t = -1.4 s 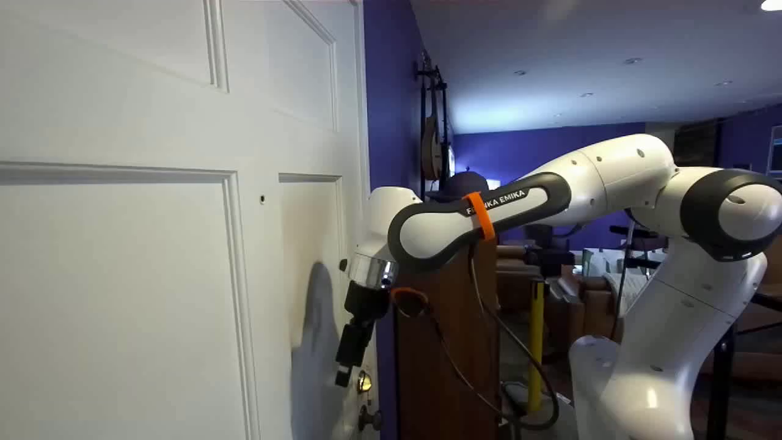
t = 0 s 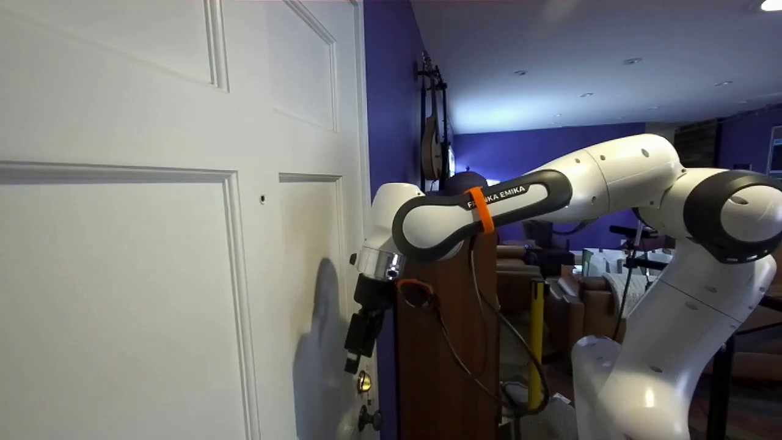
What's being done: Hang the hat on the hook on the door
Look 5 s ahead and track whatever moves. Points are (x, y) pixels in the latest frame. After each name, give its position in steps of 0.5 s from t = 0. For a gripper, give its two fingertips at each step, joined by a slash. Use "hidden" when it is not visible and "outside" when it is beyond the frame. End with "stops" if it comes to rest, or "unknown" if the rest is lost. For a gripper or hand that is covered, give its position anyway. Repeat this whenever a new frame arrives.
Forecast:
gripper: (365, 355)/(351, 370) (404, 321)/(384, 327) (429, 296)/(406, 298) (429, 297)/(406, 300) (454, 277)/(430, 281) (469, 249)/(444, 253) (478, 223)/(453, 226) (478, 222)/(453, 225) (490, 200)/(466, 203) (497, 180)/(473, 183) (493, 181)/(471, 184)

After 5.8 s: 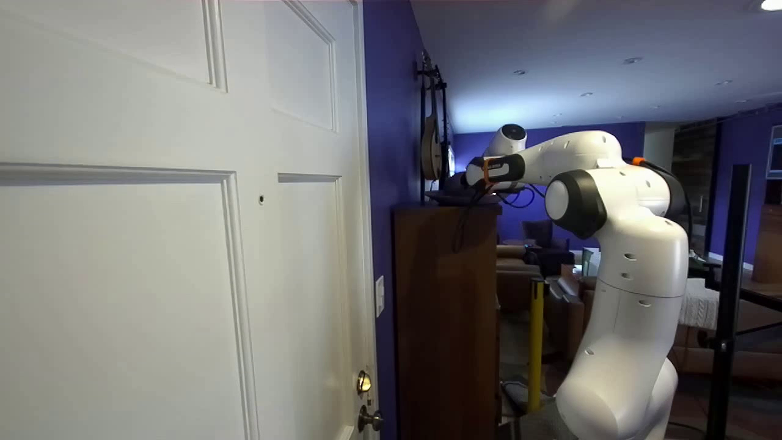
gripper: (488, 188)/(466, 188) (484, 182)/(462, 183) (477, 183)/(456, 184) (469, 185)/(458, 185) (467, 185)/(461, 185) (472, 179)/(456, 179) (471, 185)/(451, 186) (465, 188)/(450, 189) (458, 190)/(453, 190) (457, 196)/(455, 196) (462, 202)/(449, 201)

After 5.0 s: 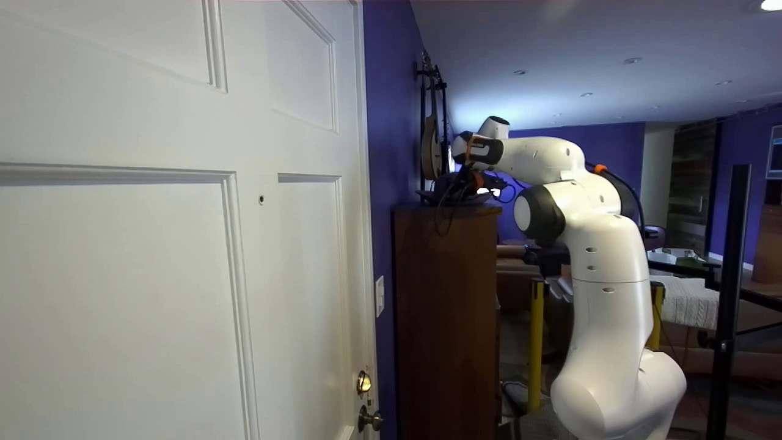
gripper: (462, 202)/(449, 201) (466, 199)/(446, 197) (465, 201)/(446, 198) (472, 191)/(453, 190) (475, 197)/(456, 197) (477, 203)/(457, 202) (472, 208)/(453, 205) (472, 205)/(453, 202) (477, 185)/(457, 181) (474, 182)/(454, 180) (465, 187)/(447, 186)

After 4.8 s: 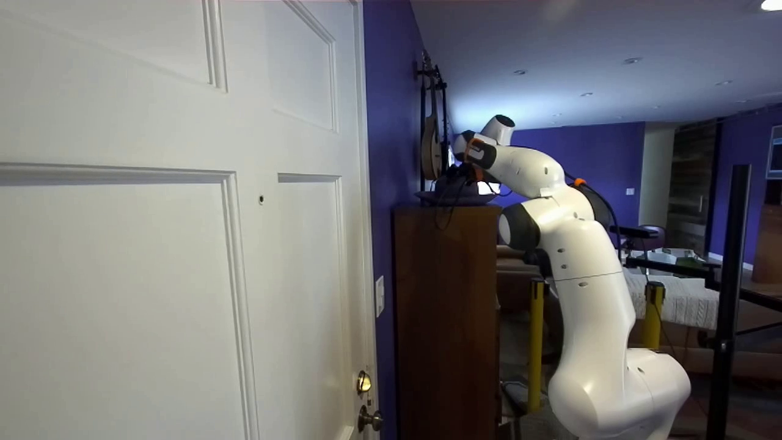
purple wide-brimmed hat: (456, 191) (453, 191) (451, 192) (451, 191) (446, 188) (445, 188) (442, 186) (434, 180) (429, 189) (424, 209) (420, 228)
gripper: (469, 185)/(449, 183) (459, 188)/(447, 187) (454, 188)/(452, 188) (457, 186)/(456, 186) (449, 181)/(448, 180) (447, 182)/(447, 181) (445, 179)/(445, 179) (438, 168)/(437, 167) (428, 172)/(427, 171) (422, 196)/(421, 196) (419, 218)/(417, 218)

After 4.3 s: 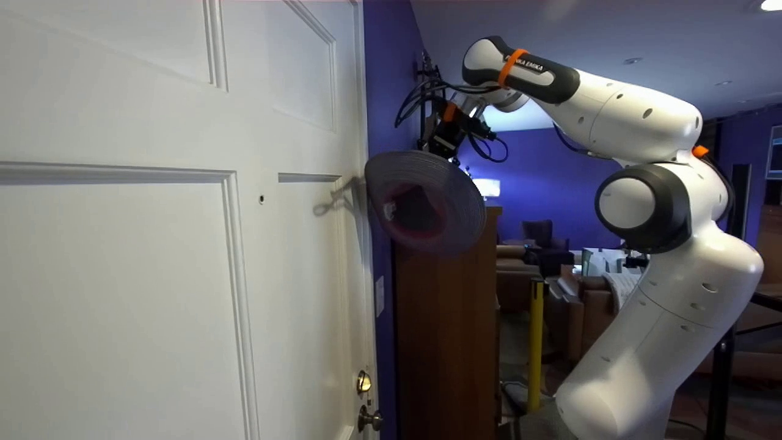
purple wide-brimmed hat: (426, 200) (422, 219) (418, 238) (413, 258) (398, 292) (390, 309) (384, 321) (380, 329) (363, 352) (336, 367) (313, 385)
gripper: (424, 184)/(423, 183) (419, 215)/(418, 214) (419, 218)/(418, 217) (406, 239)/(405, 238) (391, 269)/(390, 268) (379, 291)/(378, 290) (379, 290)/(378, 289) (373, 299)/(372, 298) (357, 322)/(357, 321) (334, 343)/(334, 342) (317, 362)/(316, 361)

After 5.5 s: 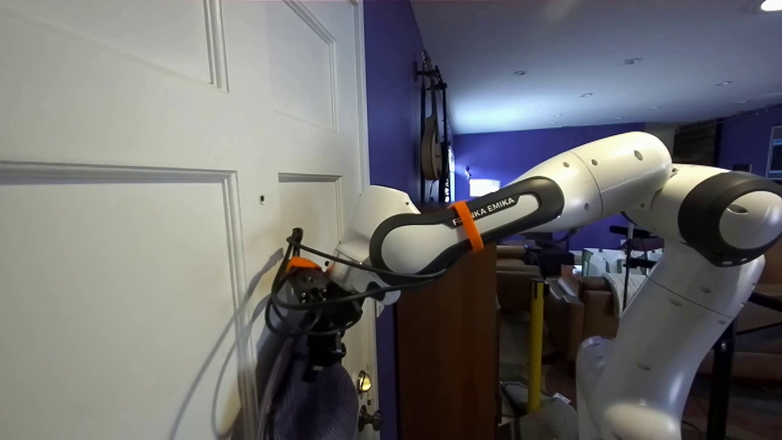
purple wide-brimmed hat: (307, 400) (307, 402) (307, 405) (307, 407) (312, 413) (321, 433) stops
gripper: (308, 377)/(308, 376) (307, 380)/(306, 379) (309, 388)/(303, 372) (317, 398)/(303, 369) (334, 395)/(314, 368) (342, 384)/(318, 359) (344, 384)/(317, 358) (374, 373)/(335, 354) (390, 336)/(346, 325) (387, 302)/(344, 295) (392, 275)/(353, 272)

